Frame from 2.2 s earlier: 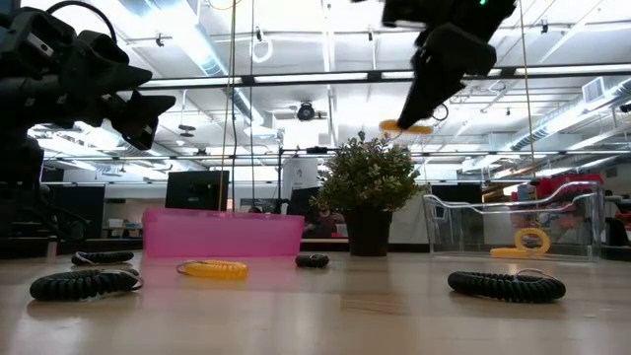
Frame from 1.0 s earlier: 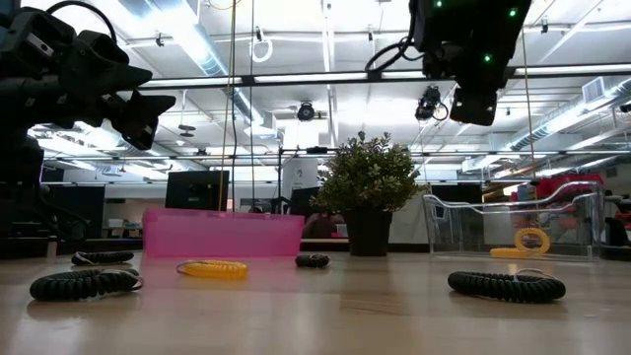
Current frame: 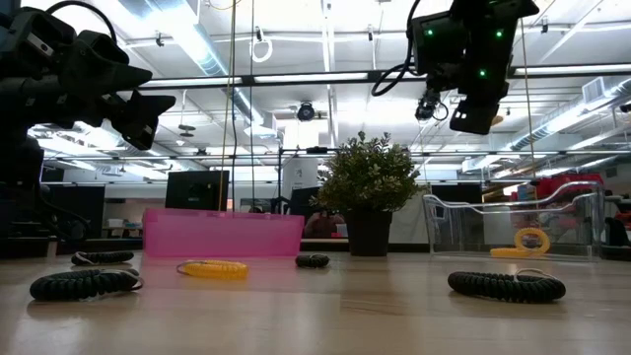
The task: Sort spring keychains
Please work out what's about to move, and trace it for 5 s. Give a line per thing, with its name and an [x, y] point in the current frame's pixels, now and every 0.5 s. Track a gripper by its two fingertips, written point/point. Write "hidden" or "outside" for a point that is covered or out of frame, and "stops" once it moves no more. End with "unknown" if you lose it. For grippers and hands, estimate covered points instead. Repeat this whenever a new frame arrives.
yellow spring keychain: [485, 119] [503, 223] [511, 251] stops
left gripper: [152, 75]/[175, 101] [152, 75]/[175, 101] [152, 75]/[175, 101] [152, 75]/[175, 101] [152, 75]/[175, 101] [152, 75]/[175, 101] [152, 75]/[175, 101] [152, 75]/[175, 101] [152, 75]/[175, 101] [153, 52]/[176, 79] [154, 23]/[176, 53]
right gripper: [469, 122]/[487, 122] [465, 122]/[490, 122] [466, 131]/[478, 128] [446, 142]/[450, 138] [408, 146]/[413, 144] [355, 134]/[355, 130] [317, 126]/[313, 119] [295, 127]/[291, 107] [325, 104]/[321, 94] [367, 64]/[384, 77] [410, 22]/[453, 58]

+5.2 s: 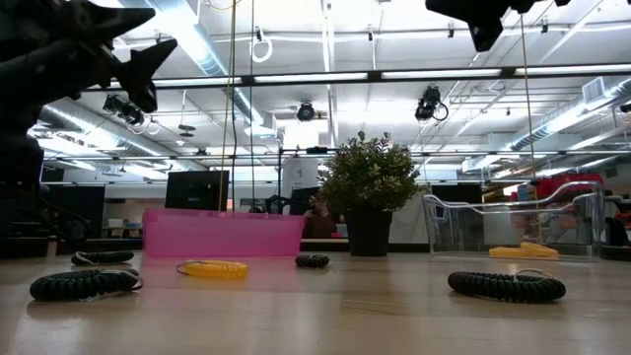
yellow spring keychain: [213, 269] [213, 269] [213, 269] [213, 269] [213, 270] [242, 209] [290, 108] [338, 7] hidden hidden hidden
left gripper: [155, 12]/[176, 42] [167, 2]/[188, 9] [190, 0]/[211, 28] [197, 125]/[223, 138] [187, 242]/[218, 235] [210, 214]/[237, 206] [262, 107]/[278, 105] [314, 0]/[319, 4] outside outside outside

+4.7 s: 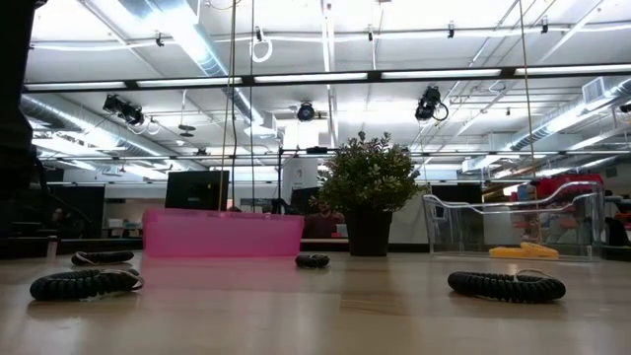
yellow spring keychain: hidden hidden hidden hidden hidden [361, 63] [404, 103] [448, 142] [467, 177] [478, 224] [484, 251]
left gripper: outside outside outside outside outside [264, 54]/[266, 48] [255, 86]/[258, 81] [246, 118]/[249, 114] [244, 127]/[246, 124] stops
right gripper: outside outside outside outside outside [363, 43]/[363, 37] [404, 87]/[405, 83] [445, 130]/[448, 128] [458, 144]/[455, 137] [460, 148]/[445, 130] [456, 154]/[442, 137]

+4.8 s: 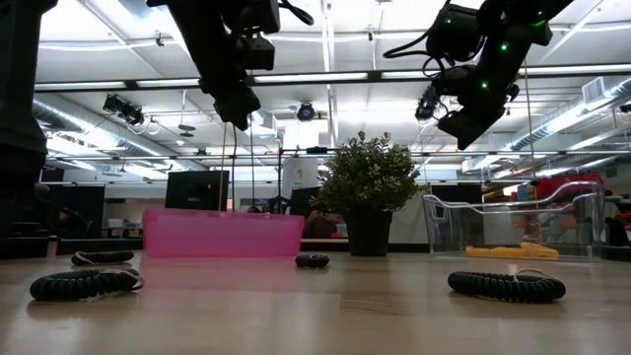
black spring keychain: [507, 286] [507, 286] [507, 286] [507, 286] [507, 286] [508, 287] [517, 284] [432, 165] [358, 59] [343, 39] [338, 43]
left gripper: [244, 130]/[246, 126] [244, 131]/[247, 127] [245, 136]/[248, 132] [249, 137]/[252, 133] [254, 134]/[257, 130] [258, 136]/[261, 132] [259, 136]/[262, 132] [272, 107]/[275, 103] [291, 80]/[294, 76] [315, 71]/[318, 67] [331, 66]/[334, 61]
right gripper: [460, 150]/[439, 126] [448, 160]/[446, 153] [455, 157]/[454, 154] [472, 167]/[466, 162] [489, 191]/[481, 187] [499, 270]/[489, 262] [495, 287]/[487, 281] [421, 159]/[417, 155] [358, 46]/[356, 42] [343, 27]/[342, 22] [339, 31]/[338, 26]

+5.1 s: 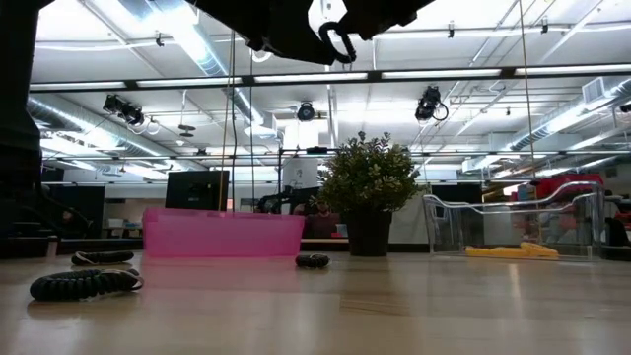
black spring keychain: [337, 43] [333, 45] [335, 47] [333, 46] [335, 54] [336, 59] [331, 60] [320, 75] [289, 127] [244, 150] [219, 167]
left gripper: [331, 64]/[334, 59] [335, 55]/[336, 49] [339, 52]/[340, 46] [336, 55]/[336, 48] [334, 51]/[335, 46] [329, 53]/[330, 49] [321, 57]/[323, 51] [312, 71]/[314, 66] [283, 121]/[286, 117] [233, 157]/[238, 154] [208, 175]/[214, 173]
right gripper: [338, 31]/[337, 26] [330, 35]/[329, 30] [331, 36]/[330, 31] [331, 38]/[330, 33] [336, 44]/[335, 39] [336, 45]/[335, 40] [335, 46]/[334, 41] [330, 45]/[328, 40] [337, 55]/[335, 50] stops

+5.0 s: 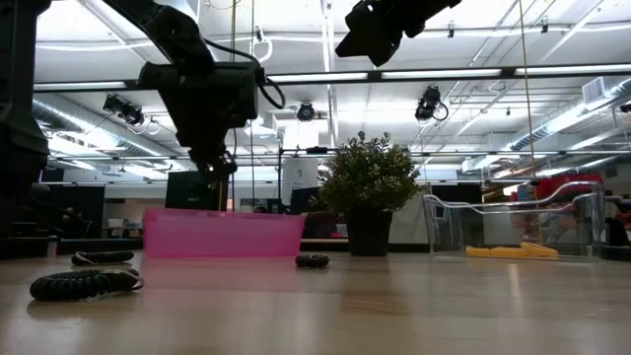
black spring keychain: [312, 260] [312, 260] [312, 260] [312, 260] [312, 259] [314, 257] [311, 239] [293, 160] [276, 29] [277, 3] [280, 12]
left gripper: [208, 175]/[214, 173] [211, 184]/[225, 180] [233, 167]/[239, 163] [249, 117]/[252, 113] [253, 99]/[256, 94] [254, 90]/[258, 85] [255, 83]/[259, 77] [255, 80]/[259, 70] [251, 20]/[262, 36] [270, 1]/[280, 14] [277, 2]/[285, 12]
right gripper: [337, 55]/[335, 50] [335, 56]/[332, 51] [326, 119]/[319, 111] [337, 159]/[331, 152] [334, 196]/[328, 190] [326, 235]/[320, 229] [318, 246]/[312, 241] [305, 147]/[302, 142] [286, 25]/[295, 24] [290, 0]/[295, 0] [293, 0]/[297, 2]

